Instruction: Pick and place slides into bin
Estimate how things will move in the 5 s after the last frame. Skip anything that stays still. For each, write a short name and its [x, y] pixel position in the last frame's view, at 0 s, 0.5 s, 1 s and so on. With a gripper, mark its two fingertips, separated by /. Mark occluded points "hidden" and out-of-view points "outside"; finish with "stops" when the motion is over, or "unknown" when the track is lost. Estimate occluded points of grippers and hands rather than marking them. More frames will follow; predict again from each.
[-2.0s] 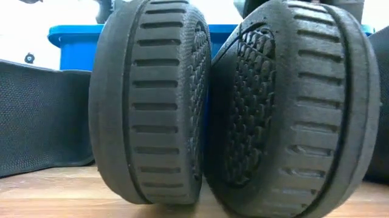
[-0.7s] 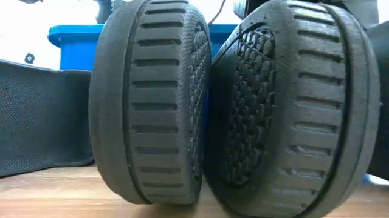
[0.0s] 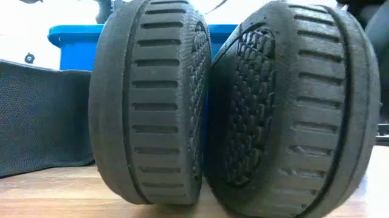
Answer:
black slide sandal: [382, 58] hidden hidden hidden [227, 4] [209, 2] hidden hidden hidden hidden hidden
left gripper: outside outside outside outside outside outside outside [158, 27]/[179, 24] [154, 35]/[176, 32] [152, 43]/[173, 40] [152, 45]/[173, 42]

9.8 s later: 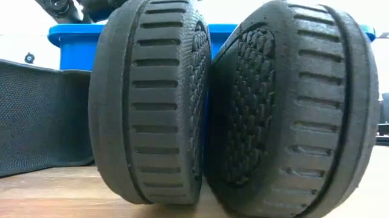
black slide sandal: hidden [238, 3] [258, 15] hidden hidden hidden hidden hidden hidden hidden hidden
blue plastic bin: [212, 88] [212, 88] [212, 88] [212, 88] [212, 88] [212, 88] [212, 88] [214, 88] [219, 88] stops

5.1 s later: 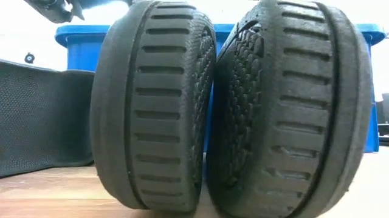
right gripper: outside outside outside outside outside outside [328, 24]/[365, 27] [312, 48]/[354, 57] [310, 69]/[357, 80] [315, 75]/[353, 85] [330, 72]/[353, 78]

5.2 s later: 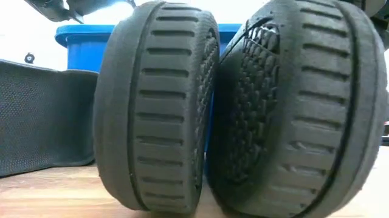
black ribbed slide sandal: [297, 108] [307, 102] [316, 94] [314, 75] [304, 53] [308, 49] [307, 36] [298, 14] hidden hidden hidden
black ribbed slide sandal: [156, 107] [163, 108] [168, 109] [162, 112] [149, 111] [170, 112] [190, 112] [196, 112] stops
right gripper: [337, 70]/[356, 73] [339, 61]/[357, 63] [340, 51]/[357, 51] [336, 31]/[353, 31] [328, 7]/[345, 7] outside outside outside outside outside outside

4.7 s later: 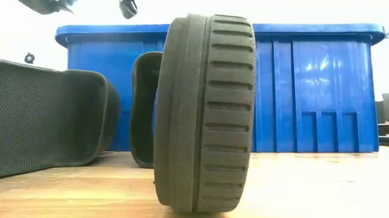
black ribbed slide sandal: [196, 112] [196, 112] [196, 112] [196, 112] [196, 112] [196, 112] [201, 111] [205, 111] stops
right gripper: outside outside [237, 39]/[249, 39] [232, 48]/[246, 48] [217, 58]/[234, 60] [201, 62]/[219, 65] [194, 65]/[213, 68] [194, 67]/[213, 70] stops

